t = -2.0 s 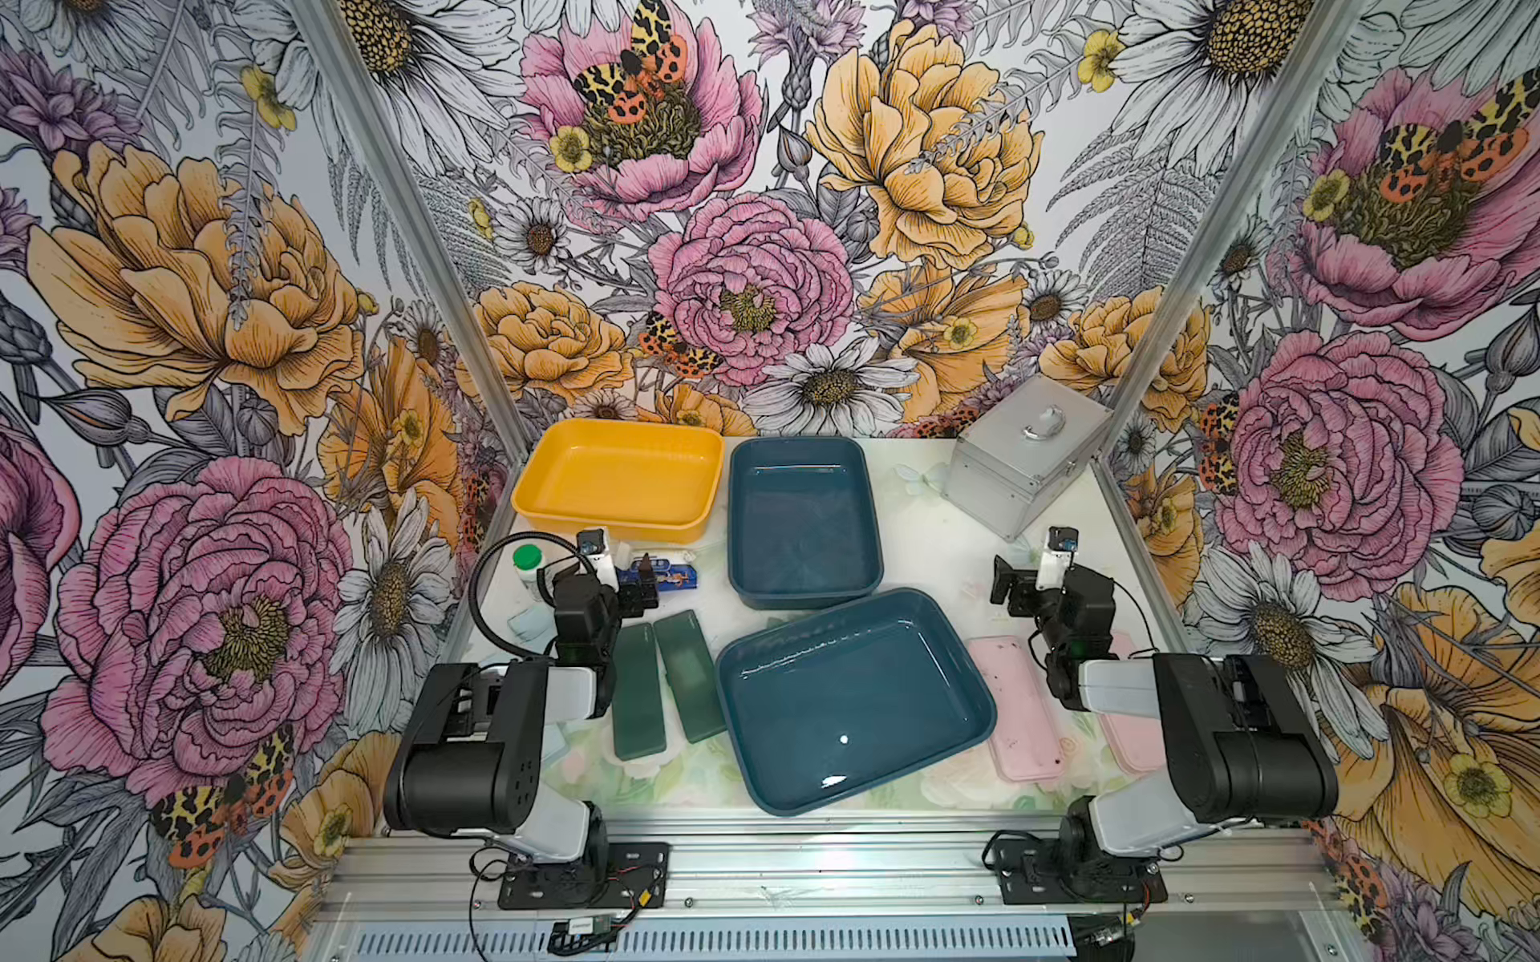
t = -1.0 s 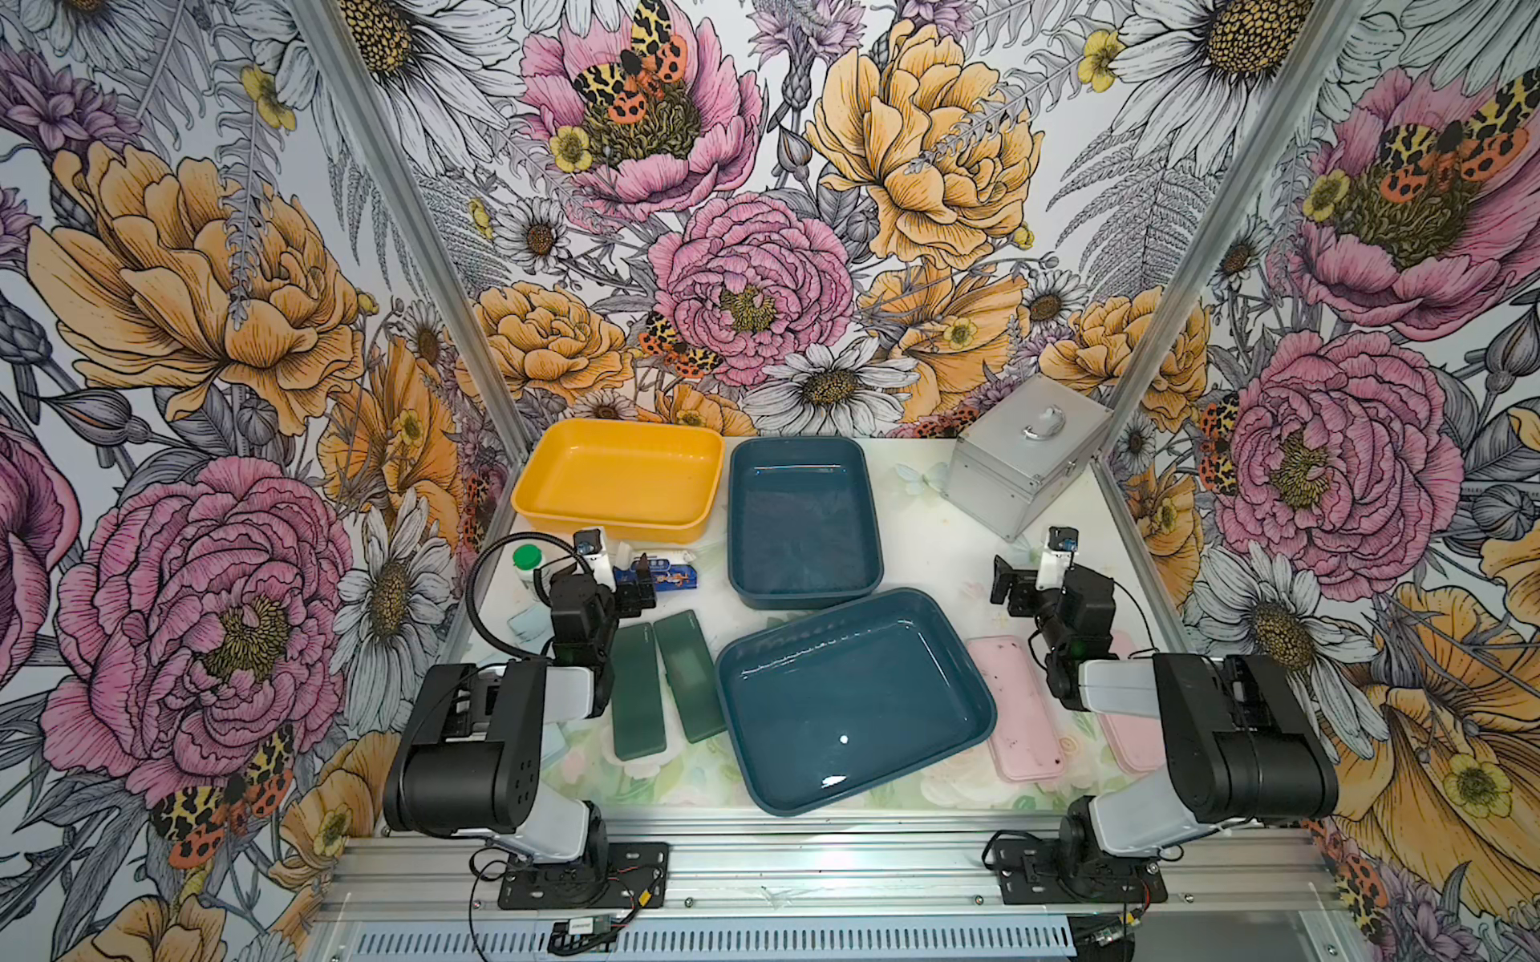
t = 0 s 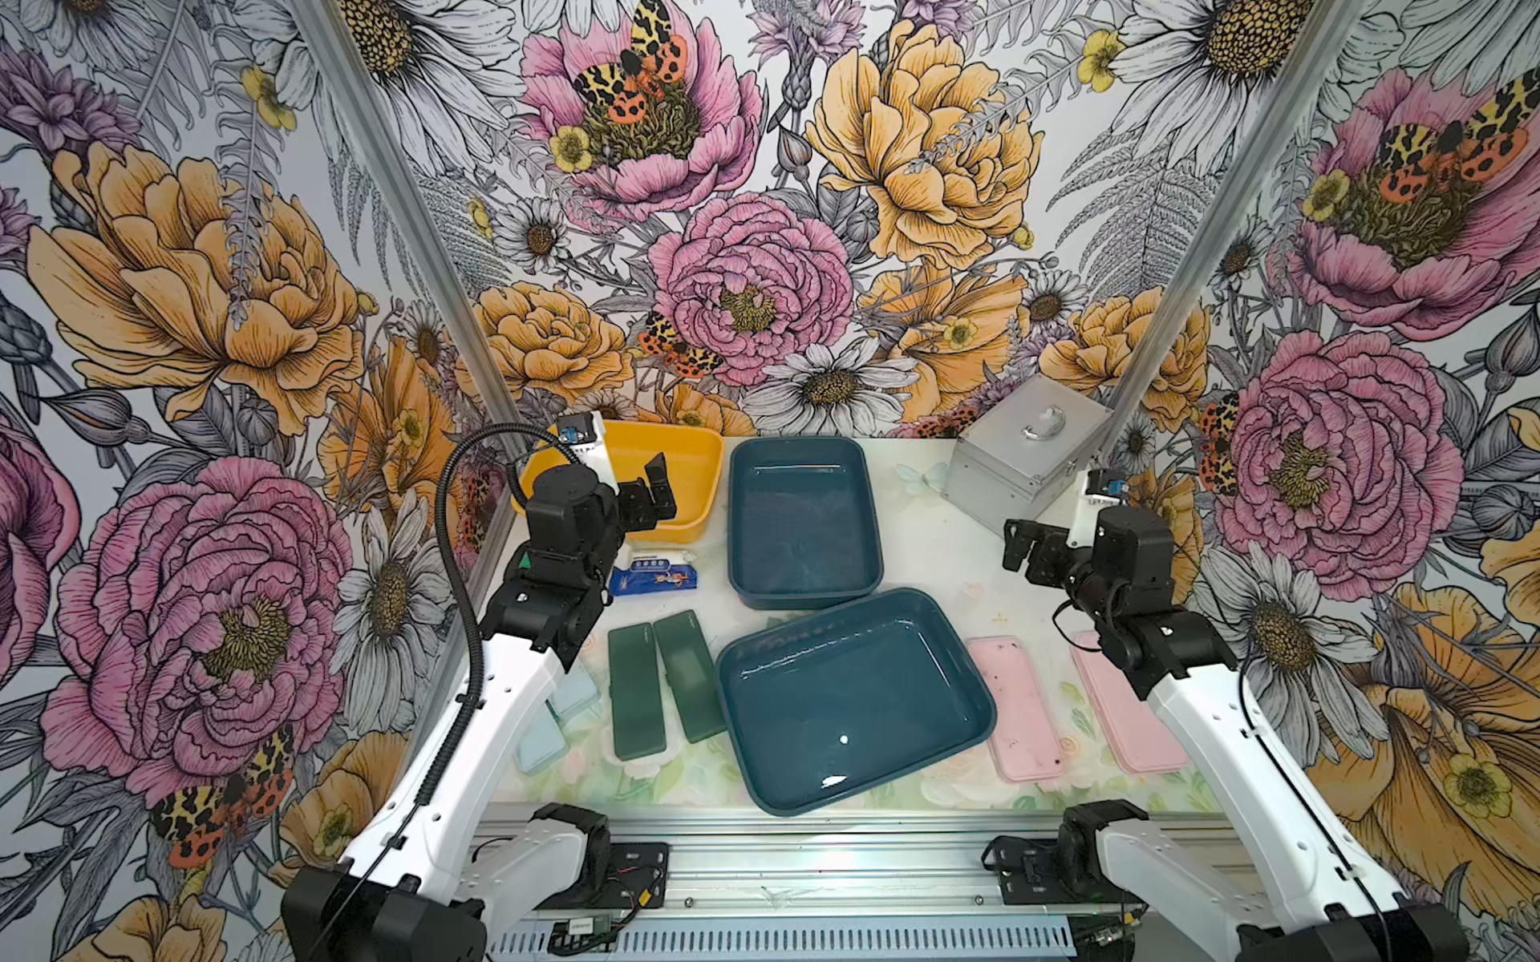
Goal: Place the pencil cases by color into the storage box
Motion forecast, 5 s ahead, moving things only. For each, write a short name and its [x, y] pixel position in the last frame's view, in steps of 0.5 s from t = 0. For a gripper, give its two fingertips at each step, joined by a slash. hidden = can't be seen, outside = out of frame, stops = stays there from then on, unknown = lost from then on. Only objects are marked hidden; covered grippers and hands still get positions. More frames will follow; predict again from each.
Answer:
robot's left gripper: [589, 466]/[660, 458] [635, 513]/[700, 502] [660, 573]/[722, 557] [688, 599]/[751, 587] [720, 581]/[783, 573] [727, 581]/[789, 573] [749, 526]/[808, 514] [728, 509]/[780, 488] [727, 501]/[778, 478] [726, 510]/[777, 486] [729, 511]/[782, 490]
robot's right gripper: [1008, 524]/[1074, 537] [1024, 607]/[1095, 635] [1038, 672]/[1118, 703] [1040, 695]/[1121, 724] [1024, 669]/[1100, 688] [1008, 617]/[1073, 626] [948, 515]/[993, 521] [886, 447]/[928, 453] [867, 447]/[910, 446] [894, 441]/[938, 441] [914, 434]/[956, 441]

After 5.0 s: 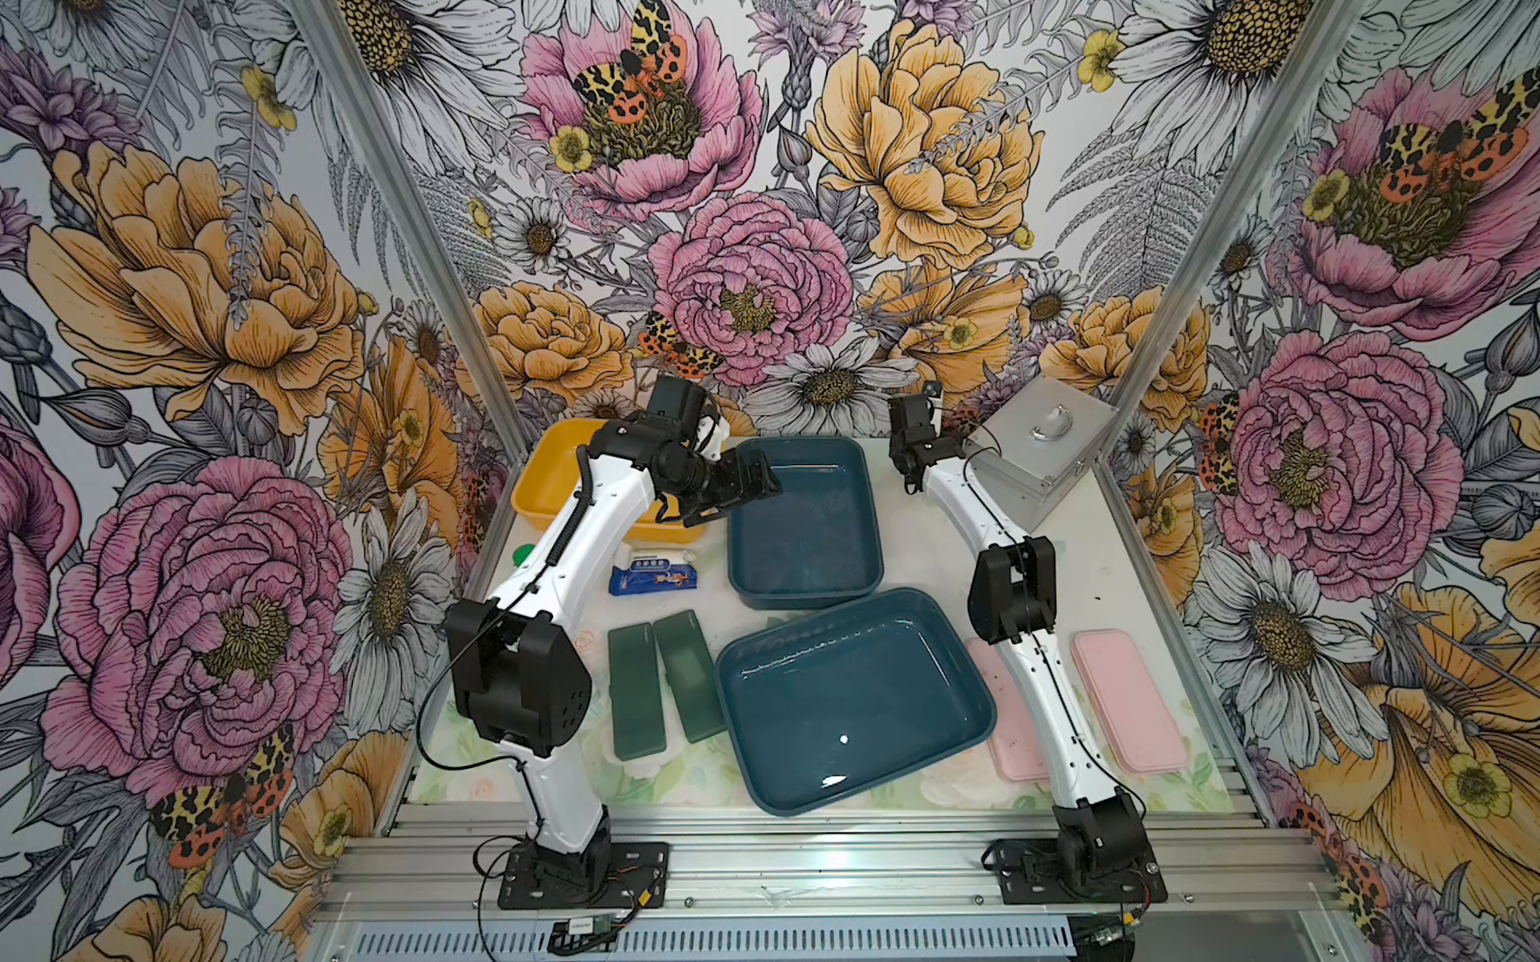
silver metal box: [1037, 452] [1061, 450] [1085, 447] stops
robot's left gripper: [729, 511]/[782, 490] [745, 515]/[798, 497] [764, 521]/[819, 507] [775, 525]/[830, 513] [736, 518]/[794, 506] [728, 521]/[785, 508] [731, 526]/[789, 513] [730, 528]/[788, 514] [680, 589]/[743, 567] [670, 622]/[733, 600] [667, 633]/[730, 611]
robot's right gripper: [914, 434]/[956, 441] [963, 429]/[1006, 439] [1001, 455]/[1047, 466] [1053, 477]/[1101, 489] [988, 513]/[1049, 519] [975, 607]/[1029, 610] [974, 677]/[1024, 687] [961, 711]/[998, 728] [934, 713]/[975, 750] [844, 724]/[892, 770] [837, 766]/[884, 800]

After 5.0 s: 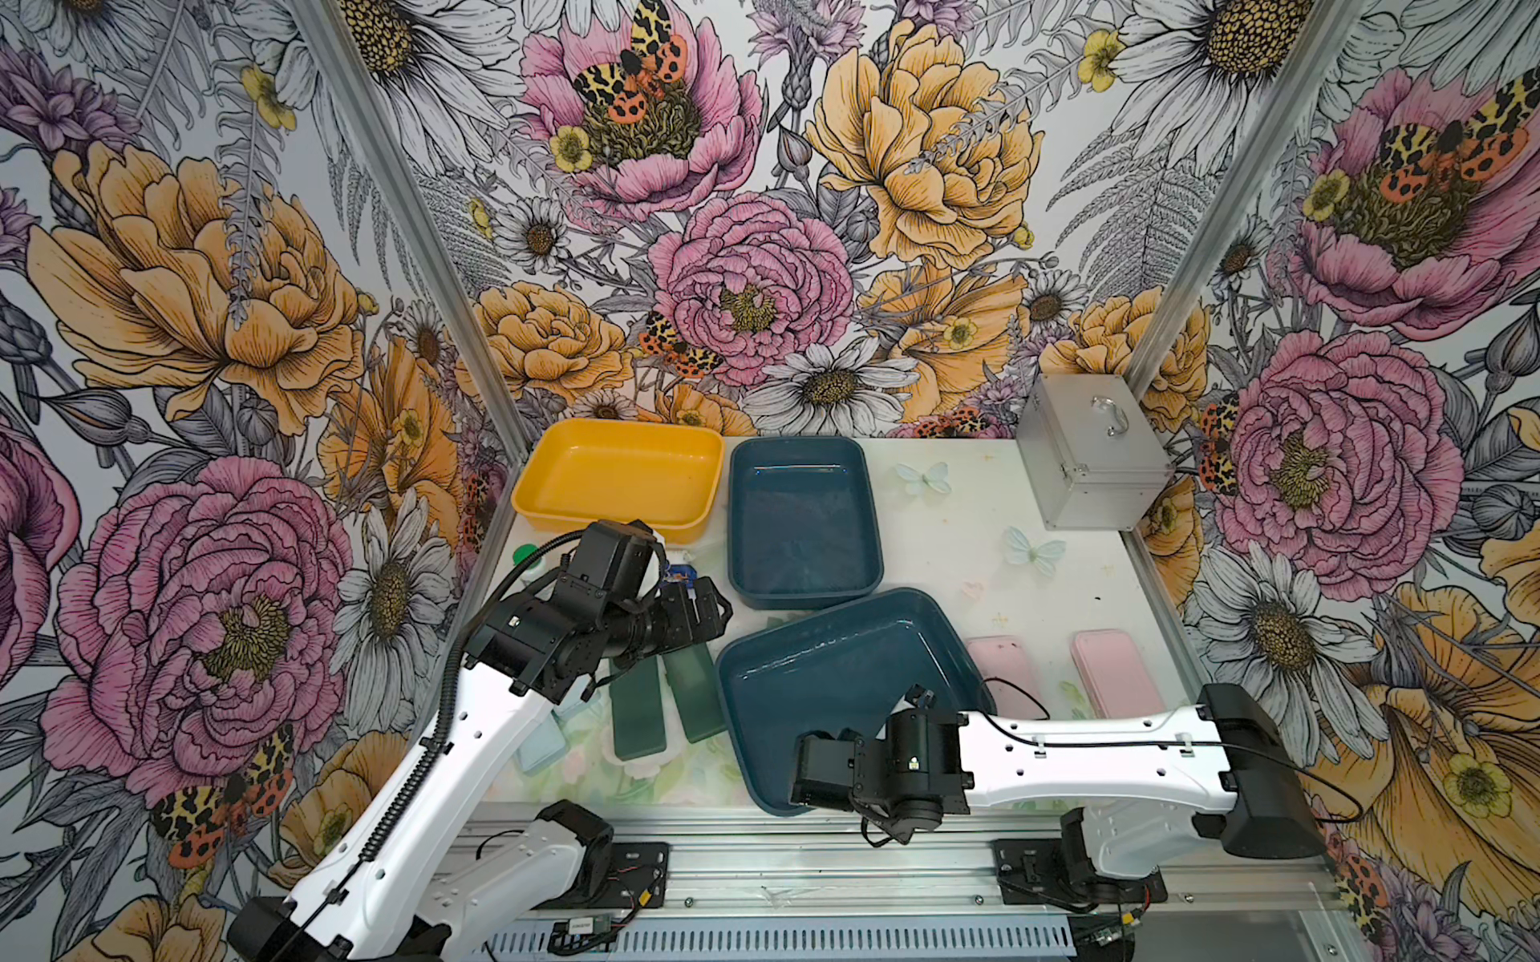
teal storage box: [854, 697] [854, 702] [830, 734] [871, 726] [931, 702] [946, 683] [922, 649] stops
pink pencil case: [1015, 707] [1015, 707] [1015, 707] [1027, 707] [1088, 711] [1113, 715] stops
pink pencil case: [1129, 700] [1129, 700] [1129, 700] [1129, 700] [1157, 700] [1172, 700] stops
robot's right gripper: [837, 766]/[884, 800] [869, 781]/[902, 805] [906, 781]/[913, 787] [943, 776]/[950, 783] [986, 764]/[992, 771] [996, 756]/[1003, 767] [980, 703]/[987, 710] [998, 688]/[1021, 703] [934, 680]/[964, 701] [837, 685]/[876, 686] [813, 689]/[845, 675]

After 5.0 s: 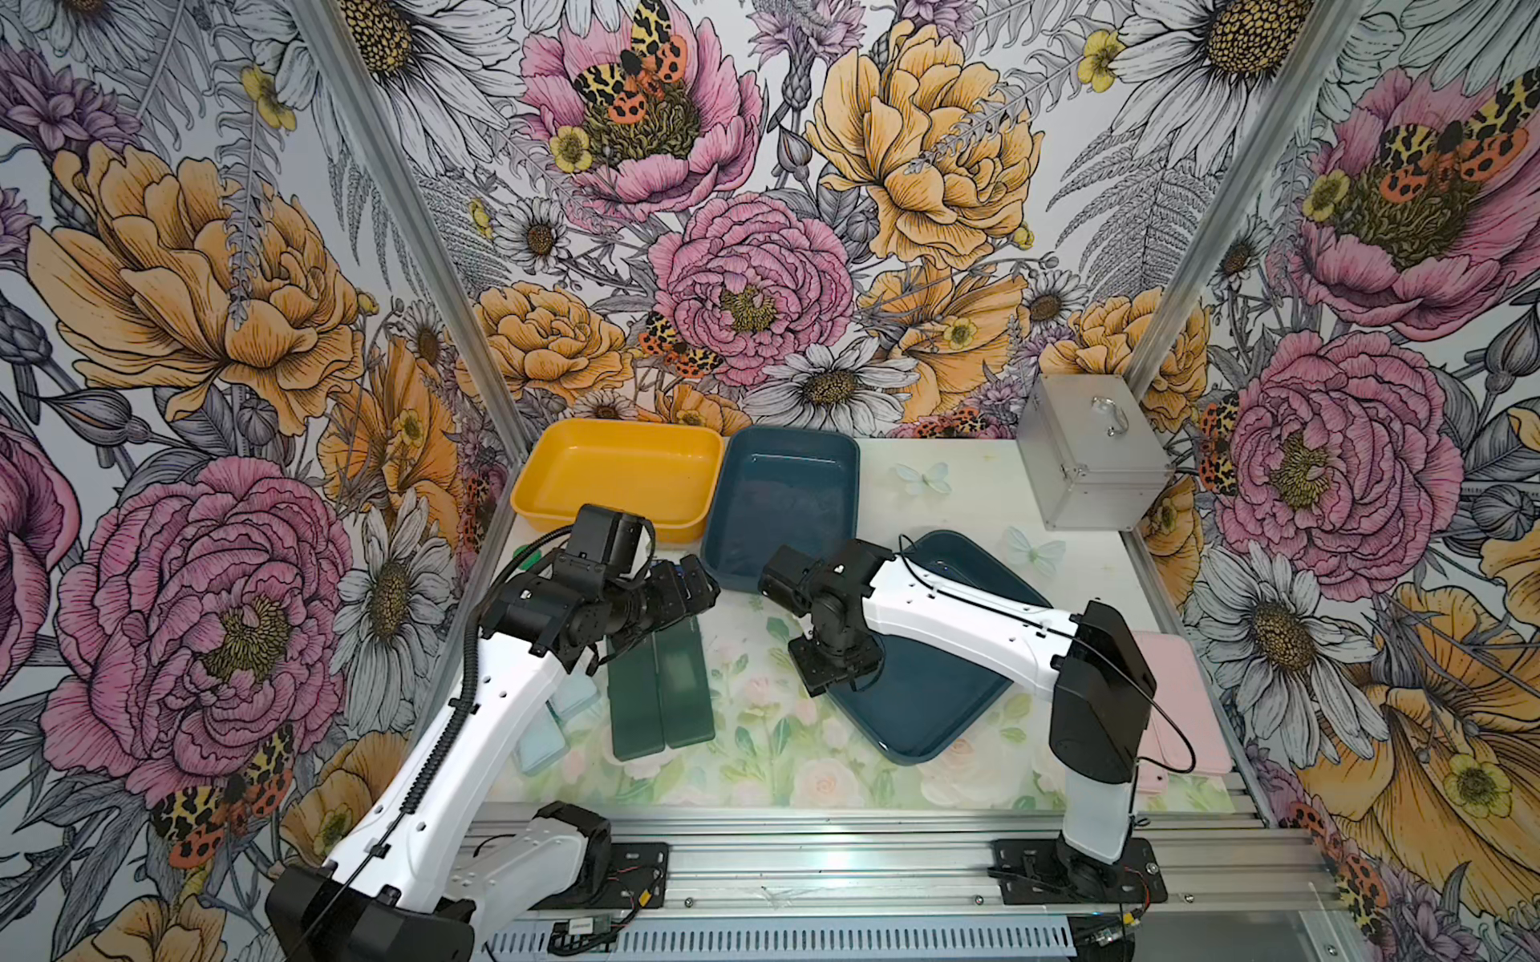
teal storage box: [926, 645] [928, 643] [943, 642] [961, 642] [967, 633] [960, 617] [942, 590] [946, 567] [949, 544] [950, 532] [948, 532]
robot's left gripper: [659, 619]/[717, 588] [636, 615]/[689, 574] [623, 617]/[673, 571] [618, 616]/[665, 567] [621, 615]/[666, 564] [625, 614]/[670, 564] [630, 613]/[674, 563] [637, 611]/[681, 562] [638, 610]/[683, 562] [642, 610]/[687, 562] [687, 549]/[738, 515]
robot's right gripper: [813, 689]/[845, 675] [826, 692]/[844, 677] [847, 702]/[854, 694] [888, 723]/[897, 713] [897, 711]/[904, 700] [903, 700]/[906, 692] [908, 681]/[910, 671] [923, 654]/[925, 637] [931, 622]/[936, 598] [926, 609]/[940, 583] [951, 602]/[983, 588]

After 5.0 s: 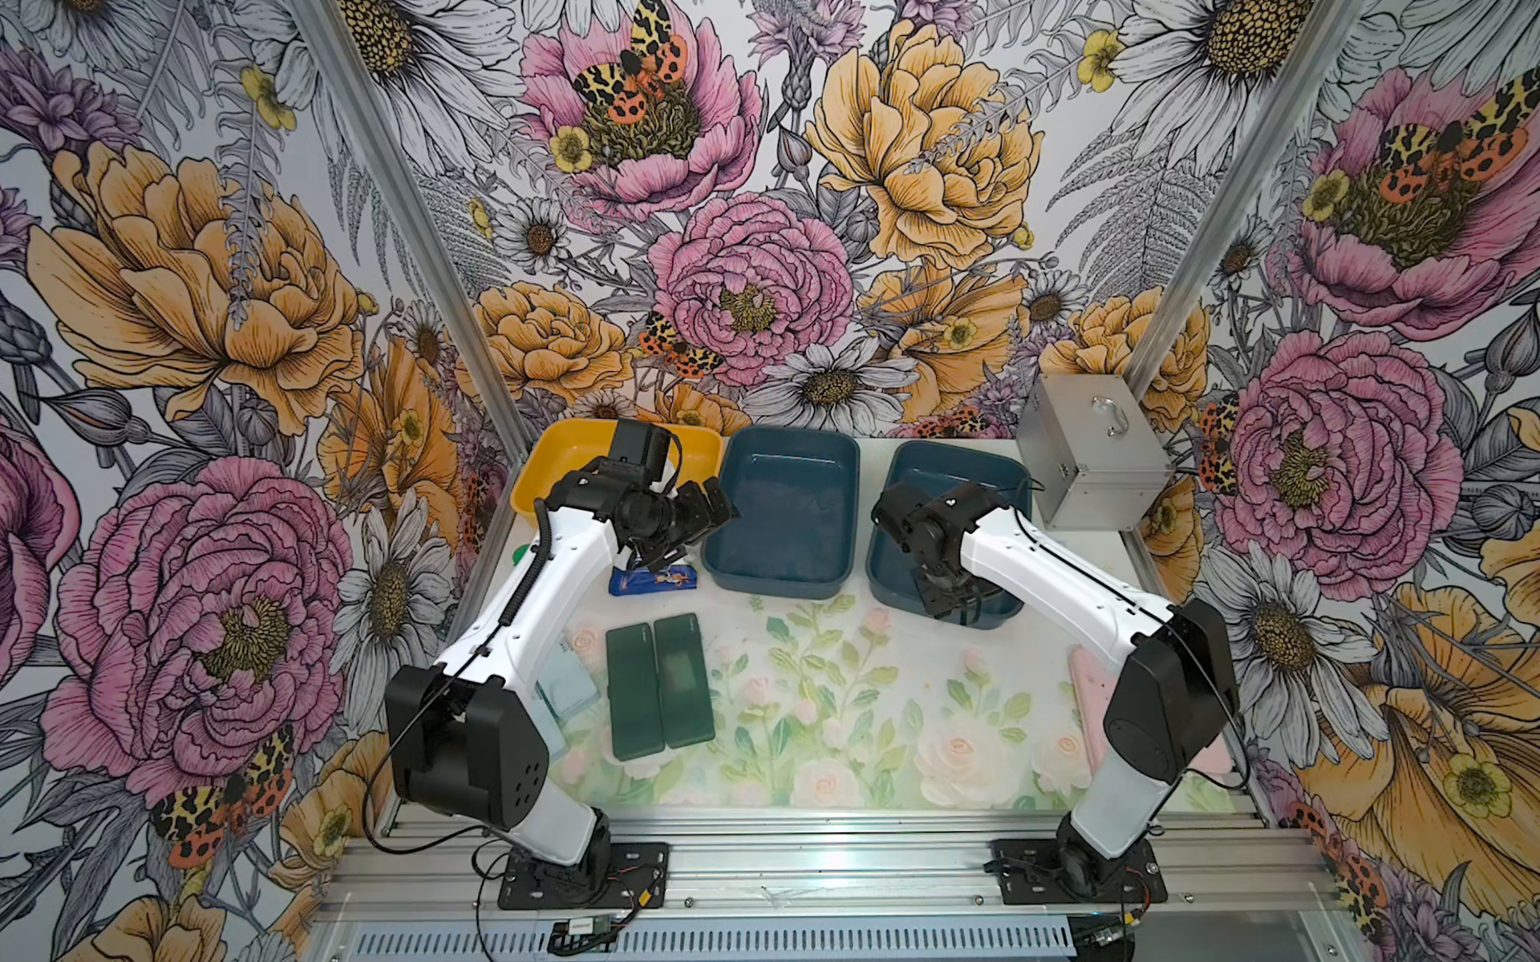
teal storage box: [782, 512] [782, 512] [782, 512] [782, 512] [782, 512] [782, 512] [782, 512] [782, 512] [782, 512] [794, 515] [821, 517]
robot's left gripper: [687, 549]/[738, 515] [749, 527]/[802, 502] [758, 558]/[815, 539] [750, 570]/[809, 553] [750, 571]/[809, 553] [743, 569]/[801, 549] [672, 568]/[728, 538] [650, 586]/[707, 553] stops
robot's right gripper: [951, 602]/[984, 588] [993, 595]/[1029, 601] [1006, 595]/[1034, 603] [1016, 596]/[1032, 599] [1030, 567]/[1048, 570] [1031, 541]/[1051, 544] [882, 483]/[903, 490] [819, 519]/[837, 526] [795, 540]/[813, 547] [825, 553]/[843, 560] [863, 558]/[883, 564]

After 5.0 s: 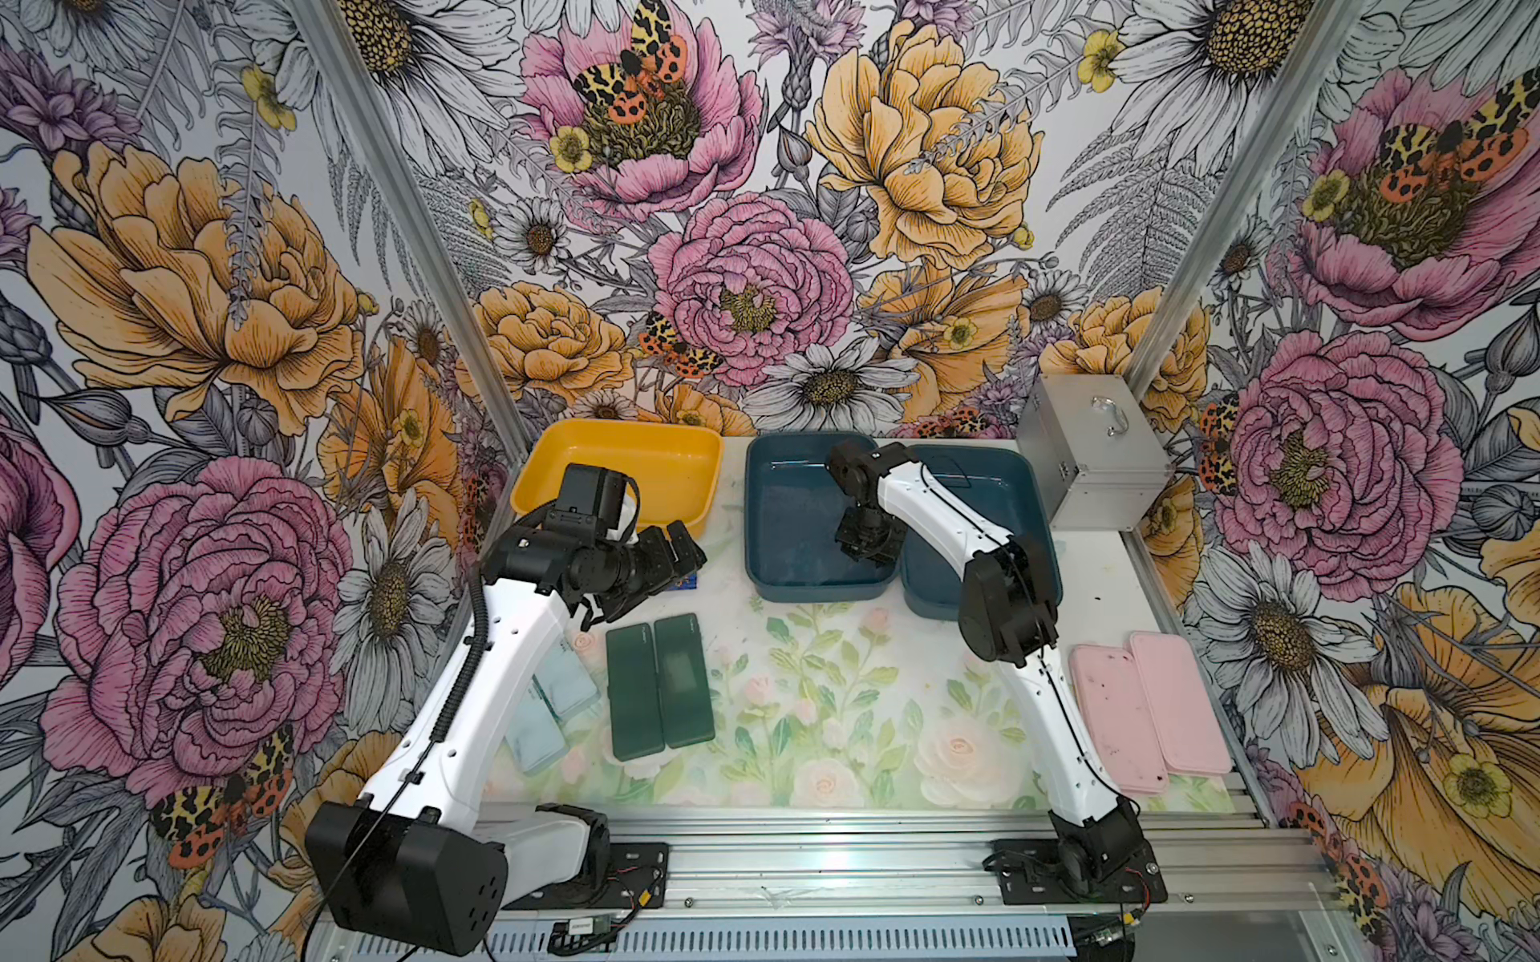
robot's left gripper: [647, 592]/[703, 558] [648, 592]/[705, 558] [647, 596]/[703, 562] [642, 607]/[698, 568] [650, 599]/[707, 561] [613, 600]/[668, 559] [641, 605]/[699, 573] [674, 663]/[735, 637] [669, 675]/[729, 651] [655, 703]/[715, 677] [658, 697]/[719, 676]
robot's right gripper: [861, 557]/[880, 563] [882, 548]/[904, 555] [818, 480]/[846, 491] [839, 481]/[886, 499] [835, 462]/[881, 480] [795, 456]/[854, 462] [895, 639]/[967, 630] [898, 684]/[970, 673] [887, 688]/[955, 674] [874, 686]/[940, 672] [870, 680]/[936, 666]

